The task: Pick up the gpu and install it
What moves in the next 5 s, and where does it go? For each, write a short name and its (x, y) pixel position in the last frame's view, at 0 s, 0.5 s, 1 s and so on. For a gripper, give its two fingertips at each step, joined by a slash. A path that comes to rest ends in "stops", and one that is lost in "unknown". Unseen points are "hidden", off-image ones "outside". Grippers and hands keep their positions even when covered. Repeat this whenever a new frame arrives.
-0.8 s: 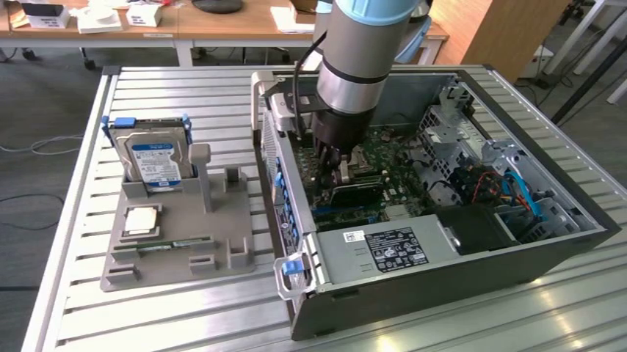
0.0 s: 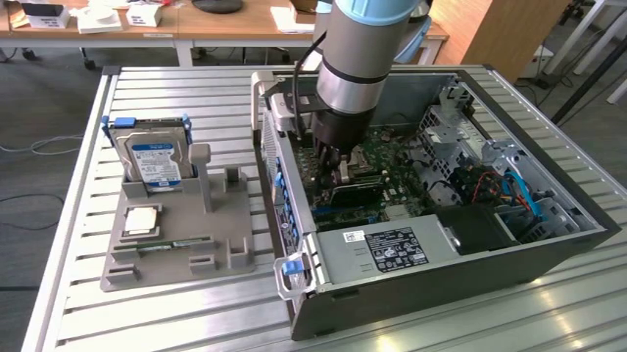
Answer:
robot gripper: (326, 202)/(323, 188) (326, 200)/(323, 186) (326, 198)/(323, 185) (325, 196)/(322, 183) (327, 184)/(324, 173) (328, 177)/(325, 166) (330, 168)/(326, 157) (331, 159)/(327, 149) (332, 153)/(328, 143) stops

